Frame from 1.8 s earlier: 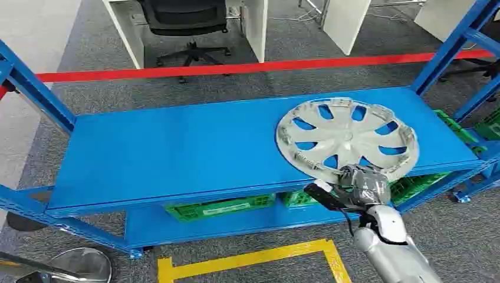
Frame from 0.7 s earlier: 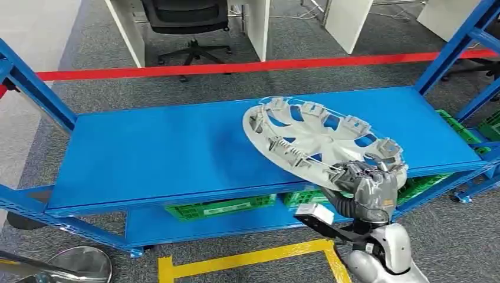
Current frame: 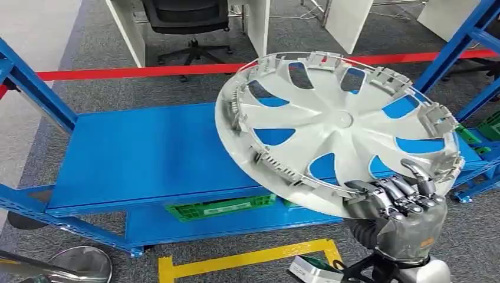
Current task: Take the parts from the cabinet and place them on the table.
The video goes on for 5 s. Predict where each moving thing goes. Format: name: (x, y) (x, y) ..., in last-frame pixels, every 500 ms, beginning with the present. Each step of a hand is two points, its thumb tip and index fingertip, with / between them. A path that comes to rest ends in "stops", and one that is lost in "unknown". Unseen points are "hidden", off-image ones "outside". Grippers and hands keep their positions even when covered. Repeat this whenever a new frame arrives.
grey plastic hubcap: (338, 134) (295, 143) (291, 143) (294, 139) (300, 138) (297, 137) (287, 141) (285, 141) (284, 144) (281, 145) (276, 149)
right robot hand: (348, 206)/(347, 184) (341, 220)/(351, 194) (342, 226)/(354, 196) (342, 223)/(358, 195) (338, 217)/(360, 189) (332, 212)/(357, 187) (326, 212)/(353, 188) (323, 211)/(348, 185) (322, 210)/(348, 185) (319, 210)/(345, 184) (317, 210)/(344, 185)

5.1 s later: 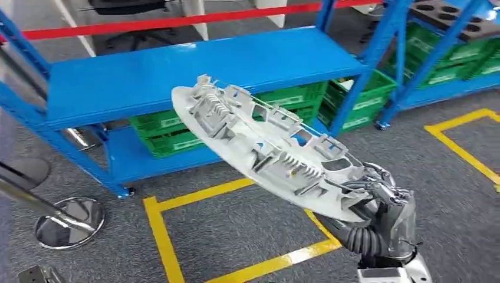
grey plastic hubcap: (275, 149) (281, 149) (281, 152) (289, 153) (289, 154) (288, 154) (290, 155) (287, 156) (285, 155) (282, 153) (279, 153)
white curved plastic part: hidden hidden hidden hidden hidden hidden hidden hidden (483, 98) (438, 87) (380, 76)

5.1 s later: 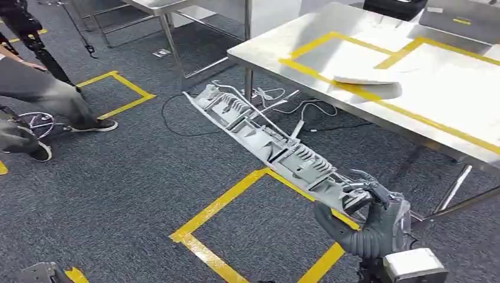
grey plastic hubcap: (278, 153) (283, 149) (281, 149) (283, 148) (286, 147) (289, 139) (299, 98) (309, 57) (335, 42) (376, 58) (418, 75)
white curved plastic part: (369, 73) (344, 72) (355, 84) (349, 93) (342, 103) (337, 110) (334, 110) (331, 109) (333, 108) (336, 109) (340, 110)
right robot hand: (317, 206)/(345, 186) (318, 206)/(346, 184) (318, 205)/(346, 183) (317, 203)/(344, 182) (316, 201)/(341, 181) (314, 190)/(336, 170) (303, 137)/(321, 115) (293, 84)/(305, 60) (305, 58)/(315, 34) (348, 62)/(360, 41) (390, 66)/(406, 47)

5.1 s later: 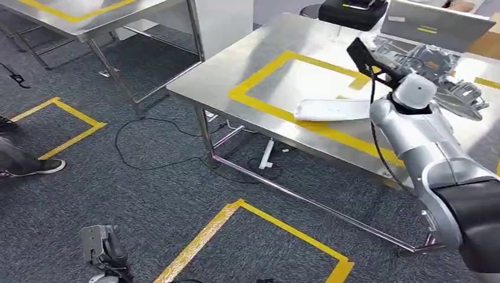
grey plastic hubcap: (426, 78) (443, 88) (434, 91) (411, 101) (406, 121) (405, 122) (403, 119) (398, 105) (388, 92) (377, 80) (422, 87)
white curved plastic part: (341, 110) (327, 108) (328, 109) (320, 109) (323, 103) (319, 103) (319, 101) (318, 90) (311, 78) (304, 68) (347, 69)
right robot hand: (398, 66)/(415, 48) (411, 75)/(430, 60) (400, 75)/(419, 62) (367, 69)/(387, 54) (332, 55)/(361, 39) (352, 66)/(363, 50) (420, 129)/(411, 106) (448, 195)/(439, 164) outside outside outside
left robot hand: (116, 240)/(110, 228) (115, 241)/(109, 229) (114, 241)/(108, 228) (117, 240)/(111, 228) (113, 241)/(107, 228) (107, 246)/(100, 233) (95, 254)/(89, 242) outside outside outside outside

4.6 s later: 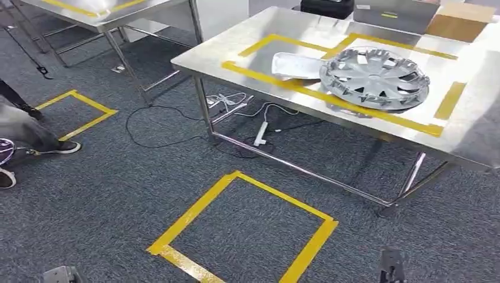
grey plastic hubcap: (375, 78) (434, 89) hidden hidden hidden hidden hidden hidden hidden hidden hidden
white curved plastic part: (302, 66) (358, 69) hidden hidden hidden hidden hidden hidden hidden hidden hidden

